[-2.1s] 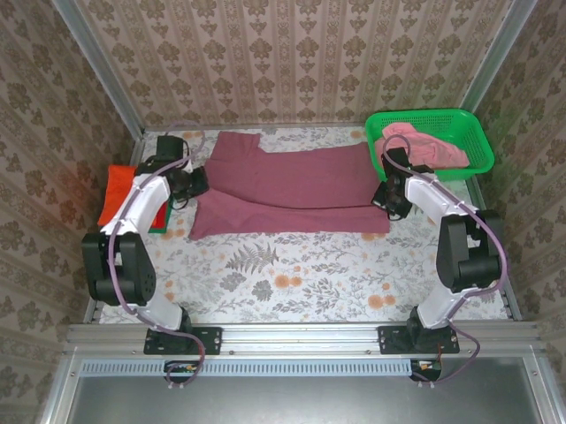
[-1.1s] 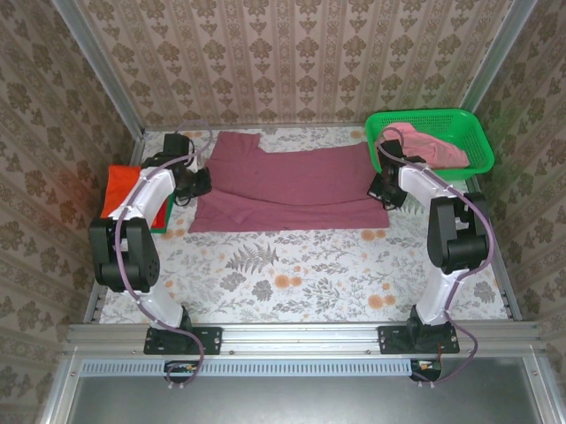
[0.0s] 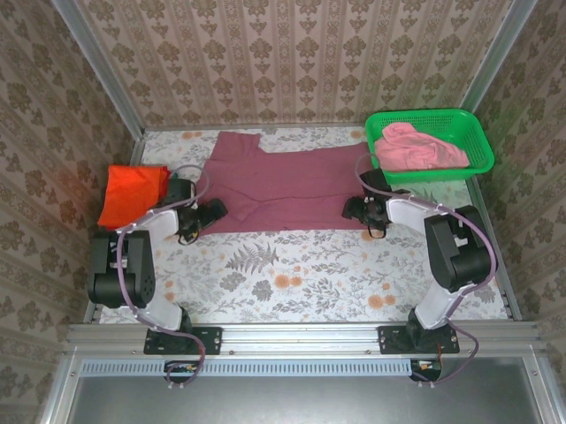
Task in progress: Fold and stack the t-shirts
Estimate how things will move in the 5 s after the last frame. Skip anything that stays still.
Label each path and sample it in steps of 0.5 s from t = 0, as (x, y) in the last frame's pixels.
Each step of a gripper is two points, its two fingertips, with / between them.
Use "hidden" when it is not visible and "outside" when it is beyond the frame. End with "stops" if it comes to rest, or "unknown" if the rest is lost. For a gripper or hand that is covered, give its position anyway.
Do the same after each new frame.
maroon t-shirt: (285, 186) (285, 208) (285, 209) (286, 225) (287, 230) (287, 231) (286, 231) (286, 231) (286, 231) (283, 231) (279, 236)
robot's left gripper: (200, 229)/(222, 213) (191, 254)/(214, 236) (211, 220)/(235, 206) (209, 252)/(233, 238) (190, 209)/(216, 200) (200, 180)/(217, 185) (208, 188)/(218, 191) (211, 189)/(211, 189) (209, 194)/(209, 194) (205, 194)/(206, 194) (201, 198)/(202, 198)
robot's right gripper: (349, 214)/(370, 221) (358, 233)/(379, 241) (340, 208)/(362, 215) (346, 235)/(368, 243) (340, 218)/(363, 224) (335, 217)/(357, 223) (336, 221)/(359, 226) (340, 221)/(363, 227) (349, 186)/(369, 193) (332, 208)/(351, 211) (334, 237)/(354, 242)

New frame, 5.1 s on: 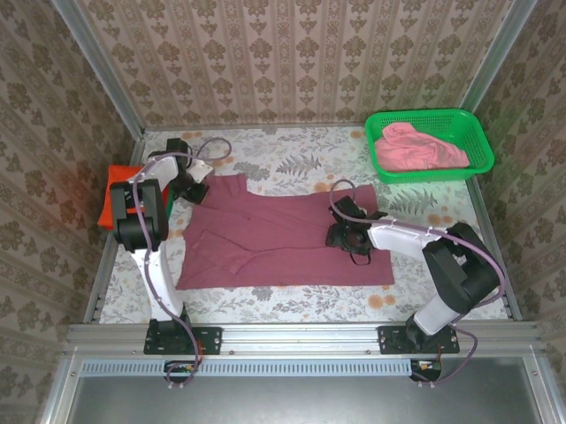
maroon t-shirt: (279, 238) (273, 243) (273, 243) (273, 243) (273, 243) (273, 243) (273, 243) (276, 246) (282, 253) stops
robot's left gripper: (200, 200)/(200, 200) (202, 192)/(202, 192) (205, 193)/(206, 193) (206, 194)/(206, 194) (206, 195)/(206, 195) (207, 196)/(207, 196) (207, 196)/(207, 196) (208, 196)/(209, 196) (214, 196)/(214, 196) stops
robot's right gripper: (333, 241)/(353, 245) (336, 221)/(356, 229) (359, 190)/(373, 197) (360, 187)/(371, 192) (361, 187)/(370, 190) (353, 190)/(365, 192) (335, 220)/(347, 221) (334, 258)/(346, 258) (345, 255)/(362, 258) (383, 212)/(396, 219) (385, 207)/(393, 213)

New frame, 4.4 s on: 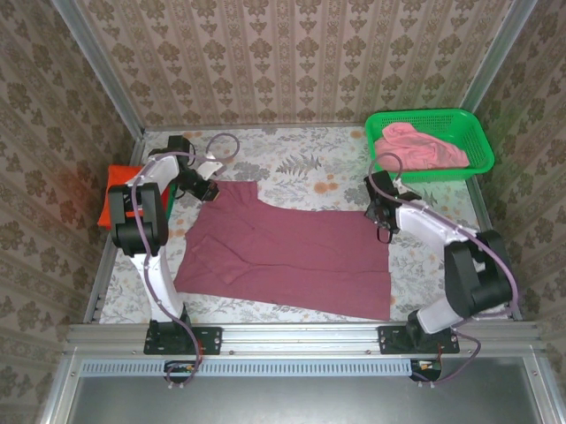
maroon t-shirt: (282, 253) (282, 253) (282, 253) (282, 253) (282, 246) (284, 233) (284, 237) (284, 244) (284, 253) (284, 256) (284, 259)
robot's left gripper: (216, 196)/(217, 196) (215, 196)/(215, 196) (215, 196)/(215, 196) (215, 196)/(215, 196) (211, 189)/(211, 189) (202, 182)/(203, 182) (203, 198)/(203, 199) (208, 199)/(208, 199) (203, 219)/(203, 219) (195, 233)/(195, 233) (194, 247)/(194, 247)
robot's right gripper: (376, 212)/(391, 220) (386, 209)/(395, 215) (382, 207)/(390, 212) (387, 210)/(387, 210) (380, 184)/(380, 184) (377, 168)/(377, 168) (382, 182)/(382, 182) (391, 197)/(391, 197) (398, 225)/(398, 225) (399, 249)/(399, 249) (396, 263)/(397, 263)

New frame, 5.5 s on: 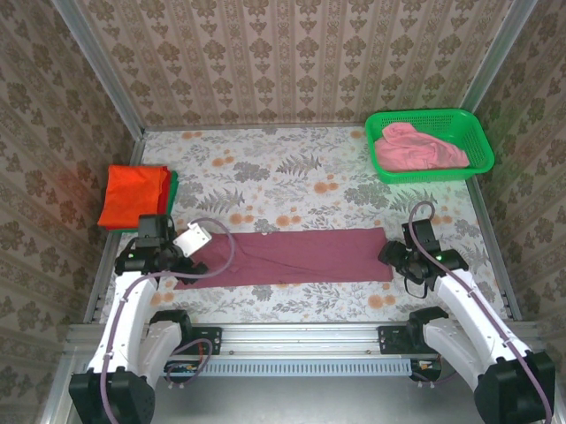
maroon t-shirt: (284, 259) (284, 259) (284, 259) (287, 256) (291, 254) (294, 252) (295, 240) (296, 228) (297, 220) stops
robot's left gripper: (181, 241)/(202, 265) (201, 211)/(230, 217) (197, 254)/(222, 235) (193, 263)/(214, 241) (198, 261)/(221, 241) (215, 242)/(236, 223) (245, 189)/(267, 175) (265, 154)/(287, 144) (273, 147)/(293, 137) (252, 138)/(277, 132) (236, 218)/(266, 217)
robot's right gripper: (386, 256)/(406, 268) (337, 241)/(358, 243) (254, 253)/(265, 247) (248, 261)/(249, 260) (246, 261)/(256, 254) (283, 233)/(297, 232) (307, 237)/(322, 238) (314, 242)/(330, 242) (317, 238)/(332, 238) (305, 195)/(318, 195) (280, 171)/(292, 173)

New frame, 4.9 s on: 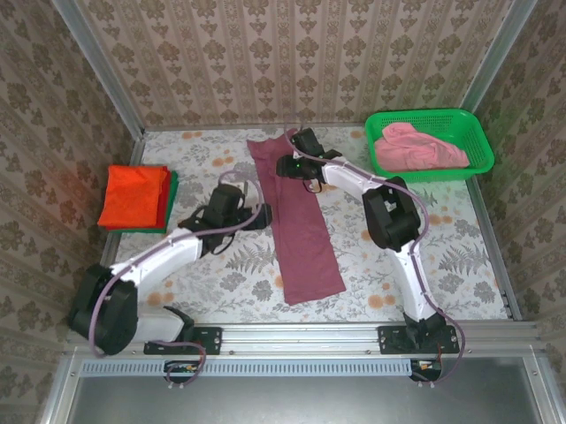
maroon t-shirt: (299, 219) (301, 216) (306, 212) (306, 212) (306, 212) (306, 212) (306, 212) (305, 212) (303, 200) (303, 192) (302, 187)
robot's left gripper: (236, 211)/(265, 210) (230, 219)/(260, 219) (230, 216)/(260, 217) (242, 205)/(263, 229) (248, 228)/(250, 263) (255, 242)/(249, 275) (258, 245)/(250, 278) (261, 246)/(254, 279) (262, 245)/(256, 278) (271, 233)/(266, 266) (261, 226)/(265, 259)
robot's right gripper: (281, 169)/(293, 170) (300, 165)/(312, 169) (308, 172)/(326, 173) (321, 217)/(341, 202) (312, 287)/(313, 260) (317, 295)/(315, 277) (316, 292)/(315, 287) (314, 283)/(314, 283) (312, 253)/(312, 253) (311, 222)/(311, 222) (304, 190)/(304, 190)

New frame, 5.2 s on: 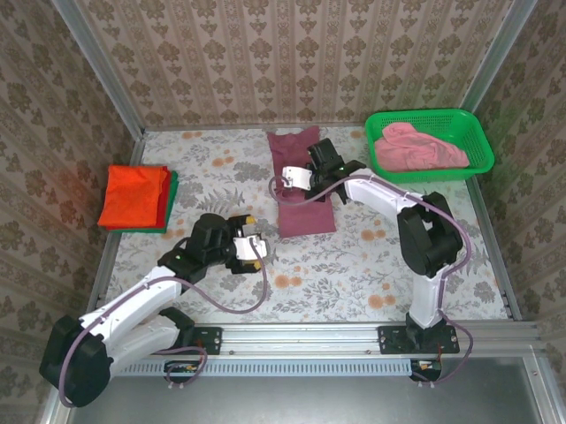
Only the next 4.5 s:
maroon t-shirt: (302, 185) (302, 185) (302, 185) (302, 185) (301, 196) (300, 224) (299, 230) (299, 231) (299, 231) (299, 224)
robot's left gripper: (254, 224)/(260, 257) (254, 223)/(261, 256) (251, 207)/(273, 229) (277, 185)/(289, 181) (283, 207)/(290, 203) (282, 242)/(291, 240) (261, 230)/(283, 229) (210, 199)/(238, 208) (212, 213)/(236, 230) (217, 219)/(237, 244)
robot's right gripper: (303, 186)/(303, 185) (303, 191)/(304, 185) (305, 185)/(320, 165) (321, 182)/(328, 182) (324, 207)/(328, 208) (322, 242)/(327, 243) (316, 236)/(342, 226) (297, 291)/(301, 262) (294, 286)/(294, 279) (297, 274)/(297, 274)

